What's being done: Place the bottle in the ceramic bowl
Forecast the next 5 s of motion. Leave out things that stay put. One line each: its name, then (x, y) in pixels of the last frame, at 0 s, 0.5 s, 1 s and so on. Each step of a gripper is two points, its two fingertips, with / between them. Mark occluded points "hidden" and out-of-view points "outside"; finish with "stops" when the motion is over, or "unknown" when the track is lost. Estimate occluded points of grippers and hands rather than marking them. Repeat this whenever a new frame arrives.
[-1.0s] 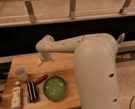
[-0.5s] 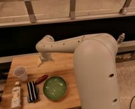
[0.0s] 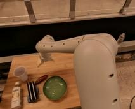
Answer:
robot's right gripper: (39, 67)/(52, 62) (39, 67)/(52, 62) (39, 67)/(52, 62) (37, 66)/(50, 61) (20, 72)/(34, 63) (16, 74)/(30, 65) (15, 79)/(31, 70) (13, 88)/(30, 78) (0, 93)/(19, 81) (5, 95)/(22, 85) (6, 98)/(23, 89)

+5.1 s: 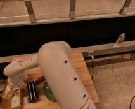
white labeled bottle: (17, 96) (16, 97) (16, 97) (17, 95) (21, 87) (26, 78) (39, 78) (51, 85) (52, 86) (53, 86) (54, 87)
robot's right gripper: (6, 99)/(23, 89) (8, 99)/(19, 93) (13, 96)/(15, 95) (13, 94)/(14, 93) (14, 88)/(15, 87) (23, 76)/(24, 75) (38, 73)/(39, 72) (49, 80)/(50, 79) (49, 82)/(55, 81) (44, 83)/(59, 80) (44, 83)/(60, 80)

